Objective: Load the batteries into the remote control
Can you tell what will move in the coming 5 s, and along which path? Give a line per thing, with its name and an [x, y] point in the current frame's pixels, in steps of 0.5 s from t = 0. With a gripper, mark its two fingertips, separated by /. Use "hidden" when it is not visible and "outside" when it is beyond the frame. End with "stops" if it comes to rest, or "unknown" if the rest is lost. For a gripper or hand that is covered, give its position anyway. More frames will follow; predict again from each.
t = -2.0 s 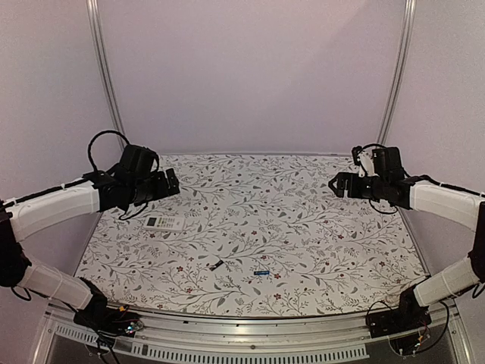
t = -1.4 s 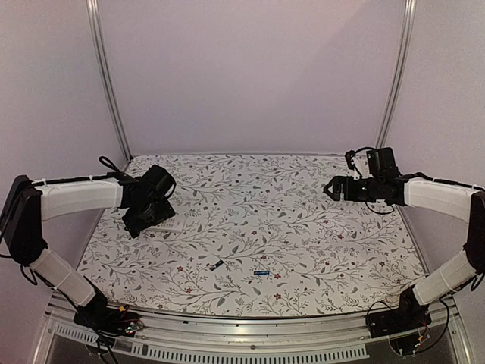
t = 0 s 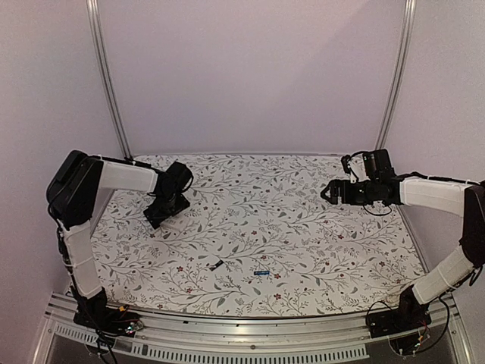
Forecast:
white remote control: [168, 221] [194, 215] [206, 220] [208, 219] [235, 209] [260, 203] [264, 204] [264, 202] [271, 200] [272, 198] [274, 197]
robot's left gripper: [157, 223]/[178, 209] [186, 216]/[203, 213] [197, 221]/[218, 221] [201, 222]/[217, 222] [231, 209]/[247, 214] [257, 201]/[271, 212] [259, 201]/[273, 213] [247, 179]/[272, 207] [267, 197]/[276, 225] [269, 197]/[272, 211] [271, 195]/[272, 198]
robot's right gripper: [321, 194]/[343, 196] [321, 191]/[343, 193] [319, 189]/[340, 192] [316, 188]/[335, 194] [299, 187]/[315, 196] [279, 183]/[289, 191] [274, 192]/[276, 193] [275, 189]/[277, 191] [279, 192]/[280, 195] [284, 192]/[285, 195] [282, 185]/[288, 199]

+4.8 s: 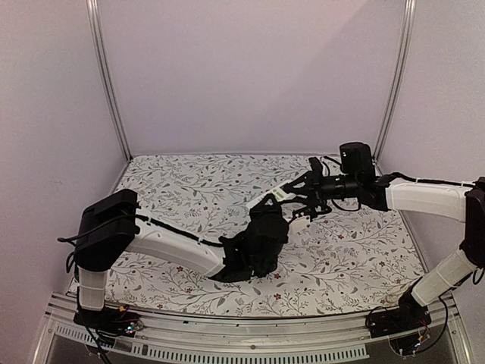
white remote control: [272, 196] [276, 197] hidden hidden [282, 203] [283, 210] [281, 220] [280, 222] [286, 194] [283, 184] [283, 184]
white battery cover: hidden hidden hidden hidden [260, 217] [260, 223] [257, 230] [256, 232] [264, 195] [262, 183] [261, 183]
robot's left gripper: [271, 196]/[272, 201] [272, 198]/[273, 202] [275, 192]/[277, 196] [277, 197]/[278, 200] [279, 204]/[280, 206] [280, 214]/[280, 216] [279, 222]/[279, 223] [277, 214]/[278, 221] [231, 184]/[245, 190] [250, 186]/[259, 187] [260, 182]/[266, 182]
robot's right gripper: [284, 189]/[286, 195] [296, 164]/[304, 184] [322, 144]/[328, 149] [317, 166]/[315, 164] [300, 194]/[298, 191] [293, 207]/[292, 205] [290, 215]/[289, 214] [288, 218]/[288, 217] [294, 193]/[295, 193] [292, 183]/[293, 184] [291, 184]/[292, 184]

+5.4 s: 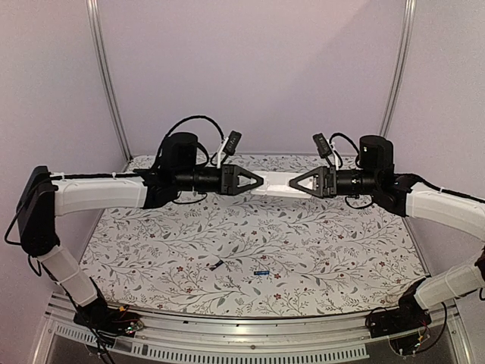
white remote control: [282, 184] [283, 184] [284, 185] [286, 185] [288, 186] [291, 187] [293, 202] [291, 217] [288, 228] [282, 211] [280, 192]
white battery cover: [260, 183] [261, 183] [262, 183] [263, 186] [263, 189] [251, 236] [249, 257] stops
robot's left gripper: [259, 181]/[262, 181] [257, 182]/[261, 182] [255, 183]/[258, 183] [258, 184]/[259, 184] [258, 182]/[258, 182] [248, 180]/[250, 180] [217, 195]/[229, 195] [241, 213]/[257, 241] [266, 220]/[276, 248] [264, 219]/[274, 236] [265, 202]/[282, 213]
robot's right gripper: [291, 183]/[291, 184] [291, 183]/[292, 184] [293, 184]/[294, 185] [294, 185]/[295, 186] [295, 185]/[296, 186] [298, 184]/[300, 185] [300, 199]/[302, 200] [298, 219]/[298, 219] [292, 225]/[292, 225] [287, 215]/[290, 219] [282, 185]/[285, 190]

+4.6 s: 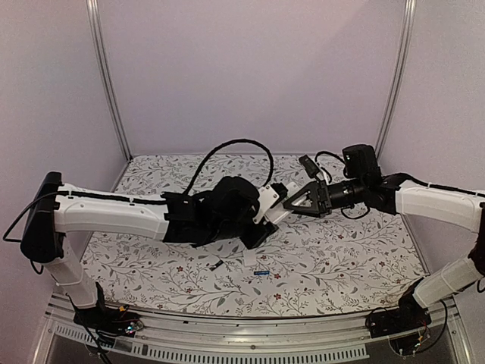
white remote control: [280, 205] [280, 187] [276, 192] [288, 202] [295, 216] [297, 220] [295, 224] [286, 228] [275, 233] [266, 236] [264, 235]
black battery: [217, 265] [217, 265] [217, 265] [217, 265] [217, 265] [217, 265] [221, 259] [234, 242] [250, 236] [266, 245] [267, 249]
robot's left gripper: [262, 212]/[275, 227] [266, 201]/[283, 211] [261, 202]/[282, 215] [224, 214]/[243, 227] [213, 247]/[223, 256] [215, 257]/[222, 265] [215, 264]/[219, 268] [217, 255]/[218, 256] [247, 238]/[248, 240] [265, 247]/[265, 249] [266, 250]/[266, 252]
robot's right gripper: [285, 206]/[289, 210] [279, 182]/[282, 188] [277, 185]/[278, 187] [290, 195]/[290, 197] [295, 209]/[296, 210] [297, 215]/[298, 216] [297, 216]/[298, 216] [296, 218]/[297, 219] [273, 225]/[274, 226] [263, 227]/[265, 229] [262, 224]/[264, 226]

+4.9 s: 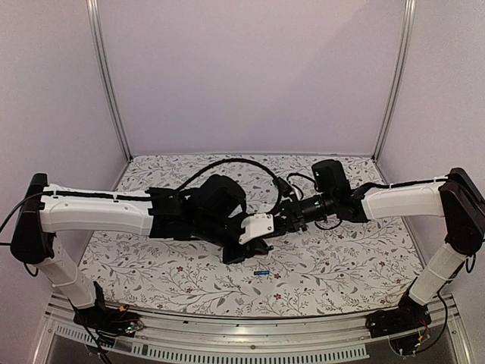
white remote control: [264, 235] [263, 234] [262, 233] [262, 232] [262, 232] [261, 231] [261, 230] [260, 229] [260, 227] [261, 222] [264, 215]
black battery: [268, 249] [264, 252] [260, 253] [259, 253] [258, 253] [257, 252] [256, 251] [256, 250] [255, 247] [255, 242] [256, 237]
robot's left gripper: [266, 250]/[266, 252] [261, 250]/[261, 253] [257, 249]/[258, 261] [255, 235]/[258, 258] [232, 221]/[243, 245] [240, 236]/[259, 247] [252, 248]/[267, 255] [255, 249]/[266, 253] [255, 246]/[264, 248] [256, 242]/[264, 245] [261, 241]/[266, 244]
robot's right gripper: [262, 225]/[264, 226] [262, 225]/[263, 227] [261, 225]/[263, 226] [261, 225]/[262, 226] [260, 226]/[262, 227] [260, 223]/[261, 225] [259, 223]/[261, 225] [259, 222]/[260, 224] [259, 219]/[260, 221] [261, 215]/[262, 217] [262, 208]/[262, 210]

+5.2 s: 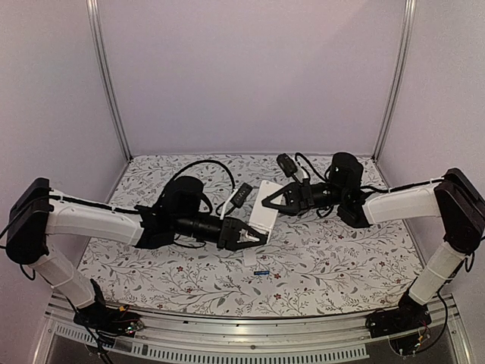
white remote control: [264, 212] [264, 213] [264, 214] [260, 218] [257, 221] [256, 223] [255, 222] [254, 221] [253, 216] [258, 212] [262, 211]
robot's left gripper: [264, 242]/[265, 243] [249, 252]/[256, 257] [221, 219]/[235, 249] [248, 233]/[251, 261] [256, 238]/[256, 256] [255, 239]/[255, 254] [255, 239]/[255, 250] [254, 237]/[253, 247] [248, 222]/[250, 251] [211, 190]/[232, 218] [234, 229]/[249, 241]
robot's right gripper: [264, 202]/[263, 203] [264, 200]/[264, 202] [266, 206]/[266, 208] [259, 210]/[260, 213] [256, 215]/[258, 217] [255, 214]/[257, 217] [254, 213]/[256, 217] [254, 211]/[255, 214] [253, 206]/[253, 210] [257, 206]/[258, 209] [261, 201]/[262, 202]

